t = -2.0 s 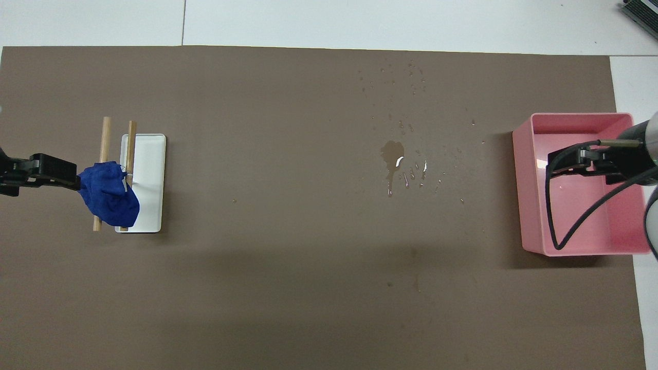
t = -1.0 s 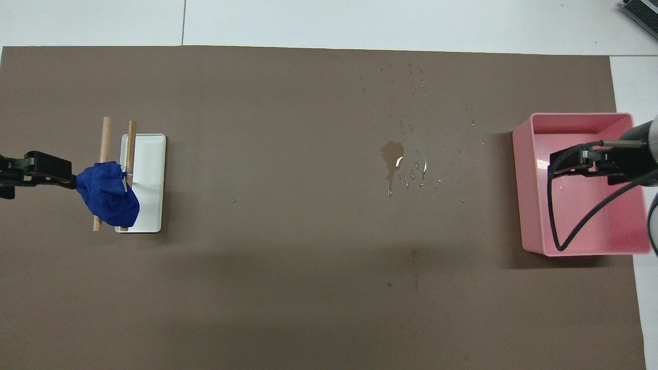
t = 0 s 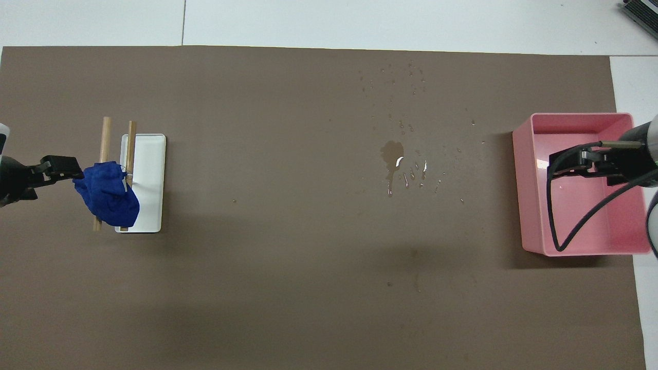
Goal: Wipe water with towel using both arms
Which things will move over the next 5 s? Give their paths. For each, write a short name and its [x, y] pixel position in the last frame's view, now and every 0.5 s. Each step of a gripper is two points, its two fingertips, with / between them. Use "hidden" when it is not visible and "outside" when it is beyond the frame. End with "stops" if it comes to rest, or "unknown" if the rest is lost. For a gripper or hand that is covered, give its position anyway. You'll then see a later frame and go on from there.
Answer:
blue towel: [109, 193] [109, 193] [109, 193] [110, 194] [105, 191] [138, 181] [211, 174] [295, 180] [355, 187] [366, 191] [365, 190]
robot's left gripper: [80, 172]/[37, 191] [91, 164]/[57, 193] [103, 168]/[74, 197] [97, 174]/[89, 182] [91, 171]/[85, 178] [117, 162]/[112, 169] [193, 156]/[190, 165] [268, 169]/[267, 179] [340, 184]/[341, 195] [346, 183]/[348, 194] [346, 183]/[348, 194]
robot's right gripper: [608, 179]/[551, 174] [607, 180]/[551, 174] [607, 182]/[550, 176] [607, 183]/[550, 177] [607, 183]/[551, 178] [607, 182]/[550, 176] [551, 185]/[503, 159] [443, 189]/[417, 141] [392, 202]/[374, 152] [381, 210]/[362, 160] [374, 199]/[365, 175]

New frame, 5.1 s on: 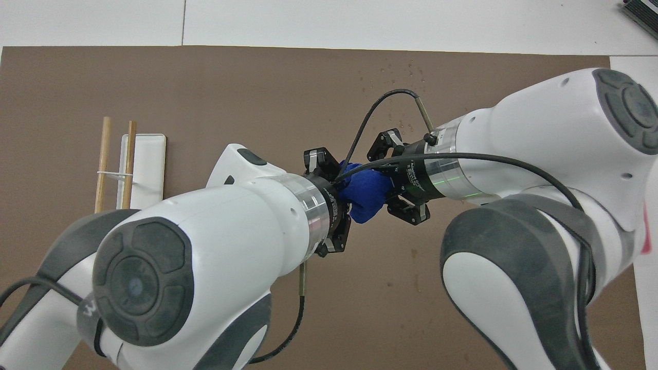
blue towel: [365, 190] [366, 190] [368, 188] [393, 169] [413, 140] [412, 110] [403, 103] [397, 103] [400, 121] [404, 152] [402, 180]
robot's left gripper: [346, 182]/[348, 194] [346, 182]/[348, 193] [343, 169]/[349, 206] [312, 177]/[305, 234] [181, 166]/[152, 217] [57, 174]/[8, 206] [31, 184]/outside [53, 156]/outside [52, 167]/outside stops
robot's right gripper: [373, 195]/[366, 178] [371, 189]/[369, 183] [375, 187]/[372, 180] [396, 173]/[394, 166] [427, 137]/[424, 131] [422, 96]/[420, 91] [414, 86]/[411, 82] [402, 96]/[399, 93] [409, 111]/[405, 108] [413, 148]/[410, 145] [411, 174]/[407, 171]

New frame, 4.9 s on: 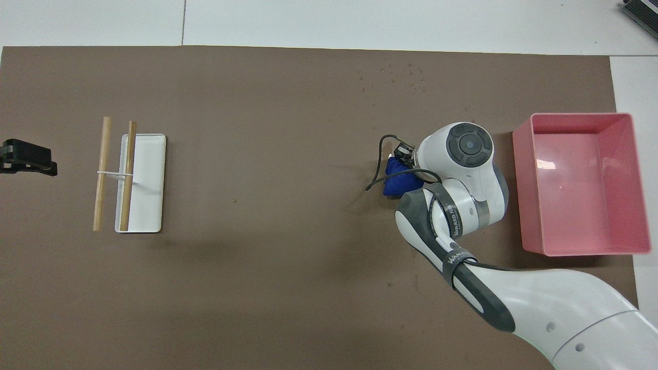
blue towel: [402, 178] [402, 185] [414, 186] [435, 189] [467, 164] [537, 163] [569, 177] [583, 190] [583, 202] [574, 213] [574, 213]
robot's left gripper: [53, 168]/outside [54, 168]/outside [56, 169]/outside [60, 169]/[4, 177] [59, 169]/[3, 178] [59, 169]/[2, 178] [60, 169]/[4, 178] [61, 169]/[5, 179] [66, 169]/[9, 178] [75, 170]/[18, 177] [75, 169]/[19, 177]
robot's right gripper: [412, 170]/[408, 167] [411, 177]/[407, 174] [423, 176]/[419, 174] [442, 172]/[441, 171] [486, 150]/[486, 150] [583, 147]/[583, 147] [641, 162]/[641, 162] [638, 192]/[638, 192] [631, 199]/[631, 199] [635, 207]/[616, 203] outside/[615, 187]

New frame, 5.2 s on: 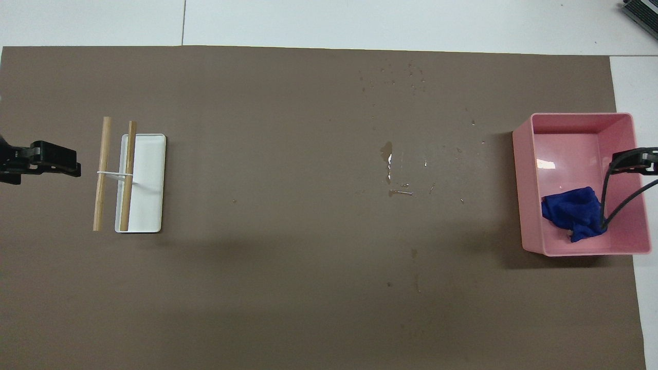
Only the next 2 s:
robot's right gripper: outside/[613, 168] [620, 164]/[561, 156] [616, 180]/[557, 170] [618, 181]/[560, 169] unknown

